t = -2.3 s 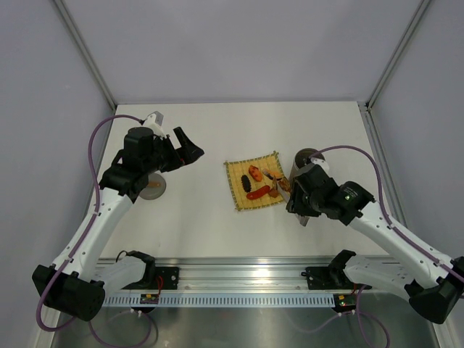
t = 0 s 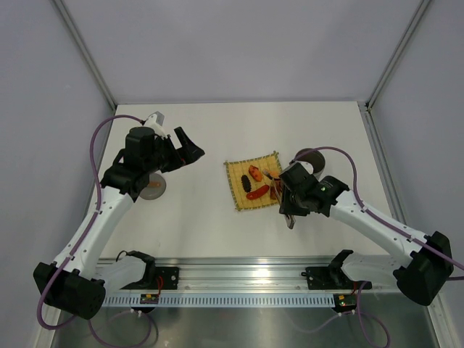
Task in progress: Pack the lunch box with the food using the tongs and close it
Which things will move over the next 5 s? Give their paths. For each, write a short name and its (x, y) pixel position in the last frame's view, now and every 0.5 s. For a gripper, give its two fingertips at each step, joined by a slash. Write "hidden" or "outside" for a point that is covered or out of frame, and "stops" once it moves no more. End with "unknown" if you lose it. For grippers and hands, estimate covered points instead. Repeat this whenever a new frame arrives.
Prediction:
metal tongs: (282, 203) (280, 201) (278, 199) (276, 197) (275, 195) (275, 195) (274, 200) (273, 201) (277, 190) (288, 174) (302, 177)
brown meat piece: (276, 189) (271, 189) (267, 188) (263, 187) (265, 187) (268, 186) hidden hidden (270, 179) (283, 154) (299, 155)
right gripper: (281, 212)/(293, 210) (279, 210)/(291, 207) (277, 208)/(288, 205) (274, 206)/(286, 203) (273, 205)/(285, 202) (274, 207)/(286, 204) (271, 210)/(284, 208) (269, 210)/(282, 209) (274, 202)/(285, 201) (286, 192)/(296, 190) (298, 195)/(309, 194)

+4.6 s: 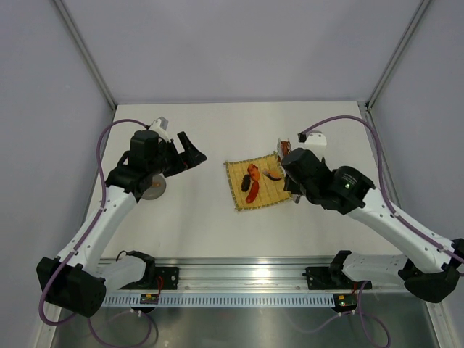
metal tongs: (291, 171) (304, 178) (306, 183) (296, 185) (286, 188) (277, 190) (267, 192) (264, 197) (264, 203) (265, 205) (268, 201)
grey cylindrical lunch box: hidden (304, 170) (305, 167) (306, 161) (307, 155) (308, 149) (309, 144) stops
red sausage: (252, 192) (252, 192) (252, 192) (252, 192) (252, 192) (252, 192) (252, 192) (252, 192) (254, 193) (258, 195) (263, 194)
brown meat piece: (286, 149) (303, 156) hidden hidden hidden hidden hidden hidden hidden hidden hidden
right gripper: (289, 190)/(299, 188) (301, 197)/(311, 195) (302, 200)/(313, 199) (293, 201)/(304, 199) (284, 202)/(296, 200) (275, 203)/(287, 200) (265, 204)/(278, 201) (263, 207)/(276, 205) (262, 212)/(275, 210) (265, 214)/(276, 211) (268, 210)/(279, 208)

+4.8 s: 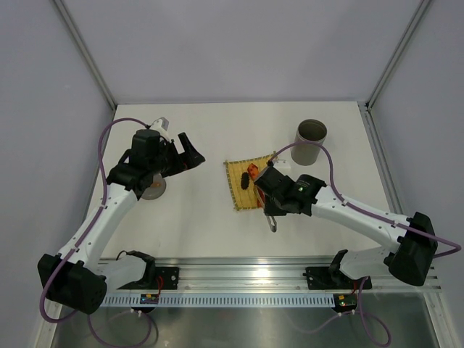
metal tongs: (266, 207) (272, 188) (267, 180) (241, 195) (216, 209) (210, 218) (210, 220) (208, 218) (219, 206) (258, 173) (280, 193)
red sausage: (260, 196) (268, 192) (273, 189) stops
left gripper: (182, 133)/(204, 159) (182, 133)/(204, 159) (179, 133)/(202, 158) (170, 130)/(193, 154) (160, 127)/(185, 150) (160, 128)/(184, 151) (160, 129)/(184, 152) (160, 129)/(184, 152) (159, 128)/(184, 152) (157, 126)/(182, 149) (163, 128)/(187, 152)
right gripper: (266, 215)/(277, 212) (271, 202)/(282, 199) (266, 196)/(277, 194) (242, 206)/(252, 203) (218, 216)/(227, 212) (214, 228)/(226, 222) (213, 237)/(229, 228) (208, 237)/(225, 231) (221, 225)/(232, 221) (259, 197)/(269, 195) (279, 207)/(291, 205)

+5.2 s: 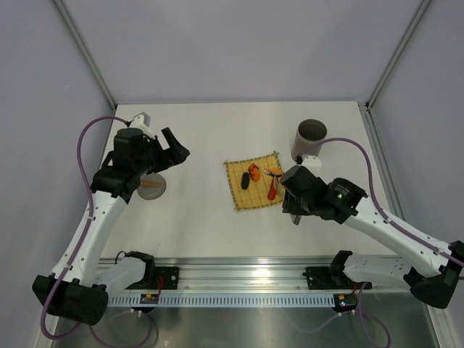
metal tongs: (287, 201) (283, 199) (276, 199) (277, 198) (296, 163) (307, 143) (311, 139) (305, 135) (268, 170) (265, 176) (265, 180)
red sausage: (273, 189) (273, 189) hidden hidden (304, 120) hidden hidden hidden hidden hidden hidden
right gripper: (286, 212)/(298, 210) (279, 211)/(292, 210) (271, 211)/(286, 210) (274, 211)/(286, 210) (293, 178)/(303, 177) (303, 156)/(314, 156) (306, 147)/(317, 149) (305, 150)/(316, 147) (268, 179)/(279, 174) (265, 182)/(276, 178) (265, 185)/(276, 181)

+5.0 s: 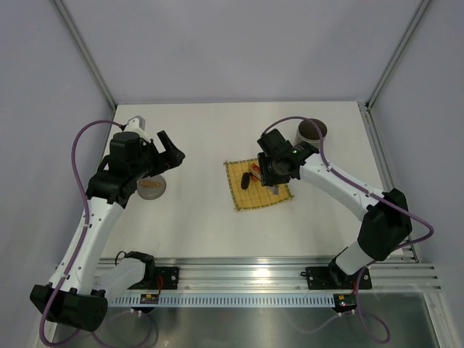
metal tongs: (265, 180) (264, 181) (264, 184) (264, 182) (264, 173) (269, 173) (285, 152) (308, 137) (319, 134) (309, 135) (287, 153)
orange chicken wing: (255, 173) (255, 173) (256, 172) (256, 171) (254, 167) (259, 168) (274, 141) hidden hidden hidden hidden
right gripper: (265, 185)/(276, 181) (263, 187)/(275, 183) (263, 190)/(274, 186) (264, 189)/(275, 186) (265, 183)/(275, 179) (270, 183)/(281, 179) (284, 166)/(295, 163) (305, 152)/(315, 150) (314, 148)/(325, 148) (307, 150)/(319, 148) (288, 165)/(299, 161)

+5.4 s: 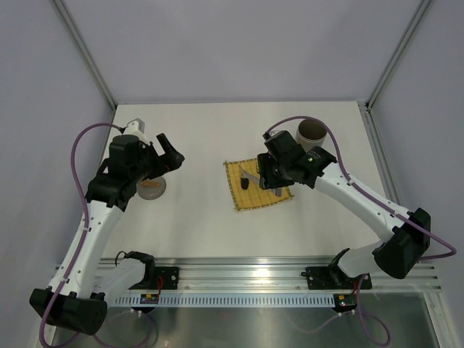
metal tongs: (262, 181) (258, 185) (258, 183) (277, 154) (318, 135) (316, 138) (303, 143) (290, 160) (287, 173) (287, 173) (288, 178)
black sea cucumber: (245, 181) (245, 179) (248, 172) (261, 139) hidden hidden hidden hidden hidden hidden hidden
right gripper: (263, 189)/(274, 183) (260, 192)/(271, 187) (260, 191)/(270, 187) (277, 168)/(288, 165) (313, 149)/(324, 150) (311, 151)/(324, 151) (302, 158)/(315, 156) (290, 172)/(303, 169) (285, 183)/(297, 179) (284, 181)/(296, 178) (285, 186)/(297, 183)

